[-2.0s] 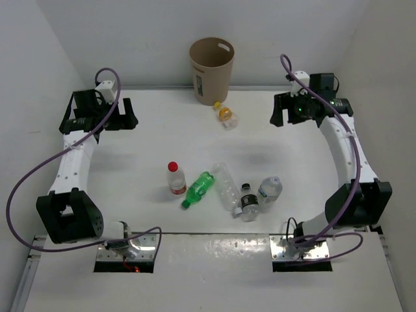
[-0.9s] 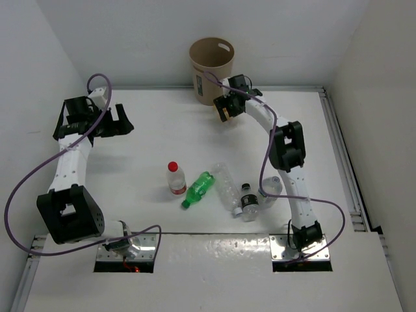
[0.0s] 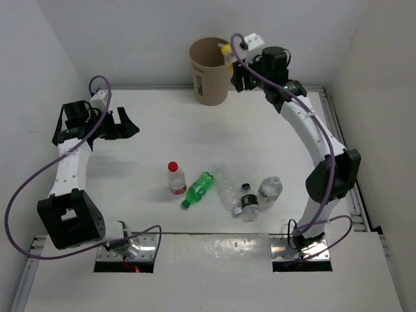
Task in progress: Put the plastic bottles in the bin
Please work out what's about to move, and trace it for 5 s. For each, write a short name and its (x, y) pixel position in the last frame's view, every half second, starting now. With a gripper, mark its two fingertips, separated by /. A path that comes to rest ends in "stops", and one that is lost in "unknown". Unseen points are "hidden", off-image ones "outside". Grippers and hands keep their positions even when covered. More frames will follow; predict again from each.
orange-label bottle with yellow cap: (231, 59) (231, 29) (223, 33) (212, 55) hidden hidden hidden hidden hidden hidden hidden
clear bottle with red cap: (176, 179) (176, 179) (176, 179) (176, 179) (176, 179) (176, 179) (176, 179) (176, 178) (184, 138) (201, 58) (213, 32)
robot's left gripper: (120, 130)/(138, 129) (122, 126)/(139, 126) (125, 132)/(142, 132) (126, 135)/(142, 136) (130, 137)/(145, 143) (154, 160)/(160, 181) (167, 159)/(171, 179) (175, 159)/(178, 173) (180, 146)/(182, 154) (189, 30)/(196, 36) (205, 28)/(213, 33)
robot's right gripper: (234, 79)/(247, 73) (224, 40)/(237, 36) (215, 39)/(228, 35) (211, 48)/(231, 42) (213, 46)/(234, 40) (267, 52)/(289, 46) (274, 117)/(291, 117) (280, 118)/(298, 118) (279, 126)/(298, 126) (282, 136)/(303, 133) (281, 149)/(302, 141)

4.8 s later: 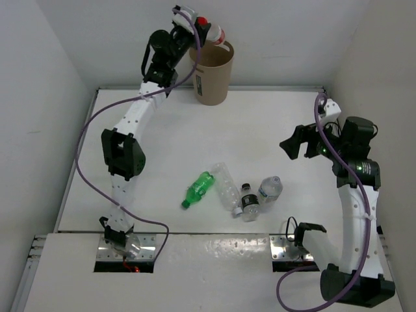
clear bottle with red cap: (213, 32) hidden (220, 66) (219, 68) (219, 68) (219, 68) (219, 68) (219, 68) (219, 68) (219, 68) hidden
clear bottle with blue-white label: (270, 190) (270, 190) (270, 190) (270, 190) (270, 190) (271, 191) (267, 175) (250, 111) (233, 37) (219, 44) (207, 61)
robot's left gripper: (201, 18)/(209, 23) (195, 31)/(215, 42) (184, 29)/(207, 43) (170, 70)/(191, 85) (169, 79)/(189, 94) (167, 83)/(187, 98) (164, 84)/(184, 98) (161, 84)/(181, 98) (155, 82)/(176, 96) (142, 80)/(164, 91) (148, 94)/(168, 104)
robot's right gripper: (281, 143)/(302, 136) (281, 162)/(299, 152) (273, 178)/(288, 164) (272, 177)/(286, 165) (270, 180)/(281, 169) (271, 183)/(278, 176) (270, 175)/(274, 170) (257, 111)/(262, 106) (241, 26)/(248, 22) (225, 46)/(231, 43) (218, 45)/(238, 36)

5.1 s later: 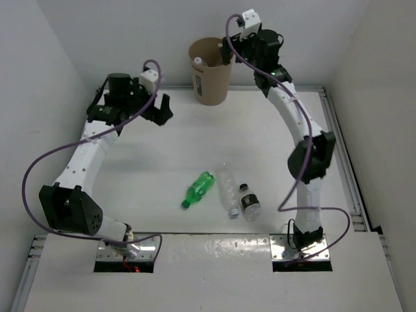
green bottle: (199, 189) (199, 189) (199, 189) (198, 191) (200, 181) (209, 125) (205, 23) (207, 43) (207, 57) stops
robot's left gripper: (156, 103)/(174, 115) (176, 173)/(189, 188) (194, 170)/(210, 182) (194, 178)/(209, 191) (199, 172)/(209, 180) (211, 112)/(222, 120) (194, 11)/(211, 19) (196, 36)/(212, 43) (171, 37)/(195, 44) (120, 93)/(147, 95) (122, 105)/(148, 105)
robot's right gripper: (221, 48)/(242, 38) (262, 99)/(285, 90) (270, 126)/(292, 118) (271, 129)/(293, 120) (271, 130)/(292, 122) (271, 130)/(292, 122) (269, 131)/(289, 124) (266, 134)/(284, 127) (234, 159)/(250, 150) (218, 173)/(235, 168) (215, 179)/(230, 173)

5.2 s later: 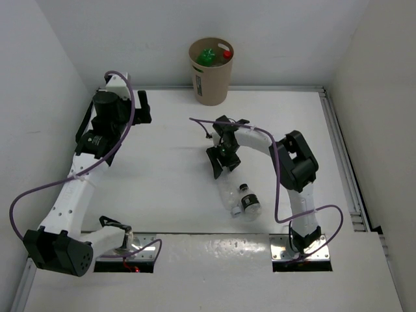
tall clear bottle with white cap: (228, 188) (221, 123) (222, 50) (223, 33) (227, 40) (221, 49) (215, 55) stops
robot's left gripper: (122, 106)/(148, 106) (127, 103)/(152, 103) (136, 103)/(159, 105) (136, 106)/(160, 107) (137, 108)/(160, 110) (137, 109)/(160, 110) (141, 110)/(164, 113) (192, 125)/(201, 145) (246, 168)/(247, 185) (236, 176)/(245, 179) (238, 175)/(245, 182)
robot's right gripper: (217, 177)/(228, 172) (198, 115)/(210, 110) outside (221, 25)/(237, 21) (222, 31)/(238, 26) (216, 42)/(230, 35) (206, 46)/(227, 36) (289, 5)/outside (285, 144)/(306, 140) (287, 159)/(309, 155) (287, 162)/(308, 157)

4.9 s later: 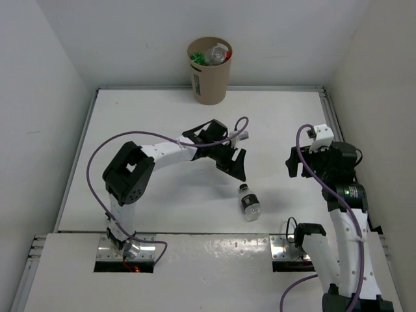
small bottle with black cap and label: (250, 203) (250, 203) (250, 203) hidden hidden hidden hidden (185, 38) (191, 31) (204, 37) (207, 52)
robot's left gripper: (237, 175)/(246, 180) (260, 185)/(247, 204) (253, 208)/(232, 216) (263, 207)/(241, 214) (261, 209)/(239, 214) (257, 203)/(241, 208) (253, 146)/(245, 163) (181, 23)/(193, 32) (186, 19)/(195, 23) (202, 25)/(213, 31) (203, 46)/(215, 50)
robot's right gripper: (287, 161)/(308, 157) (289, 162)/(310, 160) (294, 163)/(315, 165) (297, 159)/(316, 162) (299, 158)/(319, 162) (300, 158)/(318, 162) (300, 155)/(317, 160) (299, 149)/(315, 153) (298, 151)/(313, 155) stops

